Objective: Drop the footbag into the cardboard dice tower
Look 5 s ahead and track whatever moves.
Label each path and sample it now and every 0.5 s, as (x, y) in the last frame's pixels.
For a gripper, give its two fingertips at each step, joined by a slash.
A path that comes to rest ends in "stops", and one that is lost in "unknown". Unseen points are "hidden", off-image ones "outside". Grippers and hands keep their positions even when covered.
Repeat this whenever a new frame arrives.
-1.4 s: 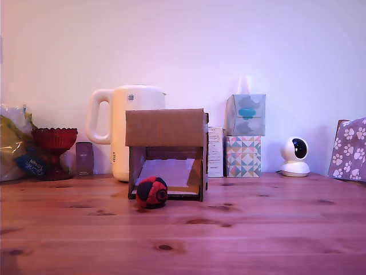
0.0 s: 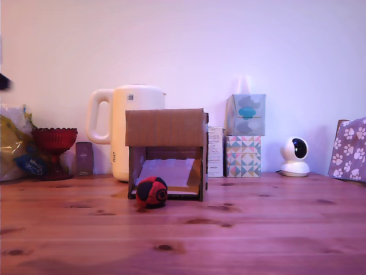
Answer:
red and black footbag: (152, 192) (152, 192) (152, 192) (152, 192) (152, 192) (150, 192) (141, 152) (139, 97) (153, 60) (168, 75) (174, 92)
black robot gripper: (9, 87)/(11, 84) (78, 118)/(80, 114) (105, 140)/(107, 136) (125, 164)/(149, 157) (134, 183)/(169, 180) (145, 196)/(161, 192) (135, 156)/(151, 151) (135, 99)/(146, 94) (150, 62)/(159, 57) (165, 77)/(174, 73) (170, 94)/(179, 91)

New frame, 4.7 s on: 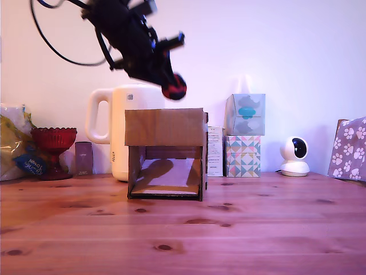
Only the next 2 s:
red and black footbag: (174, 87) (170, 117) (159, 194) stops
black robot gripper: (170, 88)/(179, 85) (168, 94)/(178, 91) (160, 91)/(173, 88) (158, 79)/(161, 77) (119, 93)/(121, 91)

